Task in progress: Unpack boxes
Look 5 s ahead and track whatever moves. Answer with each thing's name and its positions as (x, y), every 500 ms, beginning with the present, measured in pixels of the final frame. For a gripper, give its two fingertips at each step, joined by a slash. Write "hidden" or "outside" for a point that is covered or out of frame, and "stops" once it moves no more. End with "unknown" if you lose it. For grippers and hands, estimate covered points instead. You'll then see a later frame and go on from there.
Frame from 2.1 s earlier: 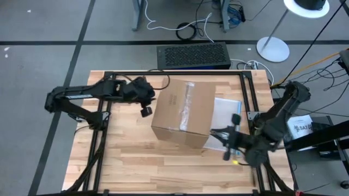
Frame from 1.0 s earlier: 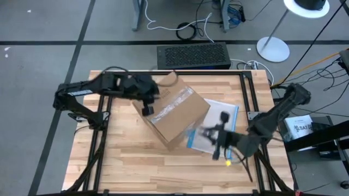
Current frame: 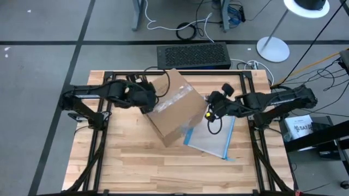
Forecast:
brown cardboard box: (173, 108) (164, 111) (159, 111) (159, 111) (160, 111) (162, 111) (163, 111) (163, 112) (166, 114) (170, 116) (172, 116)
translucent zip pouch with blue edges: (210, 128) (204, 131) (202, 132) (202, 132) (203, 132) (205, 131) (207, 131) (207, 131) (208, 136) (211, 145) (212, 145)
gray utility knife: (210, 105) (200, 121) (200, 126) (190, 99) (181, 90) (169, 92) (164, 91) (164, 92) (170, 95) (177, 99) (179, 100)
robot's left gripper: (147, 87)/(148, 91) (145, 86)/(146, 90) (145, 90)/(146, 93) (147, 108)/(147, 112) (148, 115)/(148, 119) (153, 117)/(153, 121) (155, 118)/(154, 121) (154, 119)/(154, 122) (154, 119)/(154, 123) (155, 119)/(155, 123) (158, 117)/(158, 120)
robot's right gripper: (205, 100)/(206, 98) (195, 122)/(196, 120) (195, 126)/(196, 123) (183, 98)/(184, 95) (173, 89)/(173, 86) (157, 91)/(157, 89) (153, 91)/(153, 89) (153, 95)/(153, 93) (164, 98)/(164, 96) (169, 101)/(169, 99) (169, 102)/(169, 100)

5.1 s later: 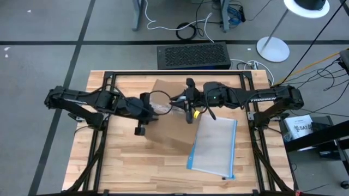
brown cardboard box: (172, 117) (173, 123) (175, 128) stops
translucent zip pouch with blue edges: (212, 145) (215, 147) (218, 149) (219, 149) (219, 150) (219, 150) (220, 152) (221, 155) stops
gray utility knife: (179, 100) (181, 102) (182, 106) (183, 107) (184, 110) (184, 113) (187, 113) (191, 113) stops
robot's left gripper: (158, 115)/(158, 119) (157, 105)/(157, 108) (160, 116)/(159, 119) (162, 127)/(161, 130) (164, 125)/(163, 128) (165, 123)/(164, 126) (166, 120)/(165, 123) (166, 117)/(165, 120) stops
robot's right gripper: (169, 103)/(169, 100) (171, 107)/(171, 104) (171, 110)/(172, 108) (171, 109)/(171, 106) (173, 112)/(173, 109) (173, 114)/(173, 112) (181, 118)/(182, 116) (189, 120)/(190, 117) (180, 112)/(181, 110) (179, 111)/(180, 109) (179, 114)/(180, 112)

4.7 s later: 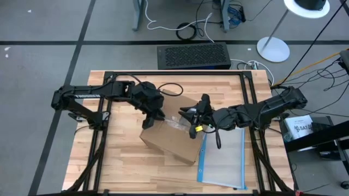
brown cardboard box: (174, 127) (174, 127) (174, 127) (175, 126) (175, 122) (176, 119) (178, 118) (178, 115) (178, 110) stops
gray utility knife: (189, 112) (191, 114) (197, 119) (203, 123) (212, 125) (218, 127) (216, 127) (198, 127) (182, 121) (185, 118) (197, 119)
robot's left gripper: (165, 117)/(165, 120) (166, 113)/(166, 116) (167, 112)/(167, 115) (166, 107)/(167, 110) (165, 104)/(166, 107) (166, 98)/(166, 101) (168, 94)/(168, 97) (161, 100)/(162, 103) (166, 89)/(166, 92) (166, 97)/(167, 100) (169, 101)/(170, 104)
robot's right gripper: (179, 111)/(180, 109) (181, 117)/(182, 115) (187, 121)/(188, 119) (193, 127)/(194, 124) (203, 132)/(204, 130) (205, 127)/(206, 124) (205, 127)/(206, 124) (187, 131)/(187, 128) (166, 120)/(166, 117) (184, 116)/(184, 113) (186, 125)/(185, 122)

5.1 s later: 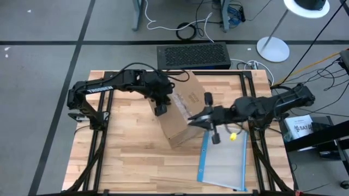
brown cardboard box: (180, 108) (180, 108) (180, 108) (180, 108) (179, 108) (179, 108) (179, 107) (181, 105) (181, 102) (181, 101) (181, 99)
gray utility knife: (200, 120) (209, 122) (202, 121) (202, 120) (203, 119) (203, 119) (204, 118) (211, 114) (208, 113) (207, 111) (208, 110)
robot's left gripper: (169, 100)/(169, 104) (168, 100)/(169, 103) (168, 100)/(169, 103) (168, 103)/(168, 106) (168, 103)/(169, 106) (168, 103)/(169, 106) (169, 102)/(169, 105) (170, 103)/(170, 106) (173, 87)/(174, 91) (179, 114)/(180, 118) (180, 122)/(181, 125)
robot's right gripper: (188, 123)/(188, 120) (200, 126)/(199, 123) (193, 126)/(192, 123) (195, 123)/(194, 120) (195, 121)/(194, 118) (192, 123)/(191, 120) (195, 121)/(194, 118) (201, 116)/(200, 113) (198, 116)/(197, 114) (197, 114)/(197, 112) (197, 113)/(196, 111)

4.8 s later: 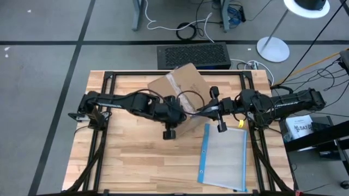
gray utility knife: (207, 111) (208, 109) (213, 104) (218, 100) (227, 110) (236, 126) (236, 130) (234, 124) (233, 122) stops
robot's left gripper: (180, 120)/(181, 124) (181, 121)/(181, 125) (178, 122)/(178, 126) (178, 122)/(178, 126) (176, 118)/(176, 122) (171, 113)/(171, 117) (171, 113)/(171, 117) (171, 113)/(171, 117) (171, 113)/(172, 117) (172, 112)/(172, 116) (172, 105)/(173, 108)
robot's right gripper: (197, 113)/(196, 111) (198, 111)/(197, 108) (201, 104)/(201, 102) (206, 101)/(205, 98) (216, 109)/(216, 106) (224, 124)/(225, 123) (232, 128)/(233, 128) (230, 120)/(233, 119) (228, 112)/(233, 110) (214, 85)/(219, 83) (192, 93)/(195, 90)

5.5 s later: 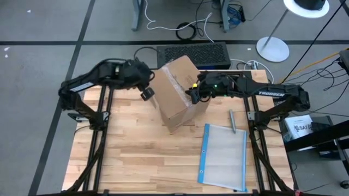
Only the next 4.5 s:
brown cardboard box: (178, 93) (180, 92) (182, 91) (185, 99) (187, 107) (188, 111) (191, 114) (190, 119) (187, 122) (183, 124)
translucent zip pouch with blue edges: (223, 157) (223, 157) (223, 157) (226, 163) (228, 168) (229, 170) (229, 170) (230, 172) (228, 172) (226, 170)
robot's left gripper: (146, 77)/(148, 80) (150, 88)/(152, 91) (155, 91)/(157, 94) (151, 98)/(153, 100) (171, 90)/(173, 92) (162, 72)/(164, 75) (157, 64)/(159, 68) (171, 84)/(172, 87) (170, 85)/(169, 90) (172, 99)/(169, 108)
robot's right gripper: (185, 94)/(188, 91) (188, 96)/(192, 94) (182, 101)/(184, 99) (178, 101)/(179, 100) (168, 107)/(169, 106) (172, 112)/(172, 111) (186, 125)/(186, 125) (186, 134)/(186, 134) (187, 136)/(187, 136) (189, 139)/(189, 139)

